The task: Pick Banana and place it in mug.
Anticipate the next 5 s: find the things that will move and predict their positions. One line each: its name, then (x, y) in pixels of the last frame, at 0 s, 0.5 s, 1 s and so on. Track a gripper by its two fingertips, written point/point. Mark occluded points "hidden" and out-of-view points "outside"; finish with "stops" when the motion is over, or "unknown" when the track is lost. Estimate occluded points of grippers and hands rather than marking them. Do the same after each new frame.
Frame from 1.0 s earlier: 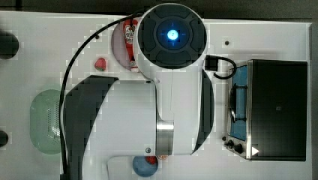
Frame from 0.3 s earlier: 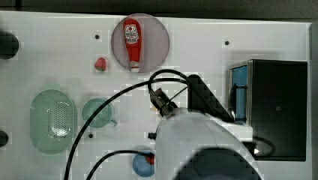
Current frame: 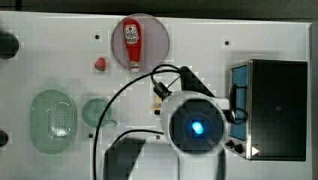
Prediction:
yellow peeled banana: (161, 103) (161, 103) (161, 103) hidden hidden hidden (171, 100) (177, 102) hidden hidden hidden
gripper: (187, 117)/(166, 94) (181, 115)/(159, 106) (182, 114)/(161, 111) (178, 110)/(159, 108) (172, 111)/(160, 110) (171, 103)/(162, 102) (182, 113)/(170, 112) (187, 112)/(173, 110) (148, 117)/(133, 113) (93, 119)/(80, 115) (91, 120)/(82, 116)

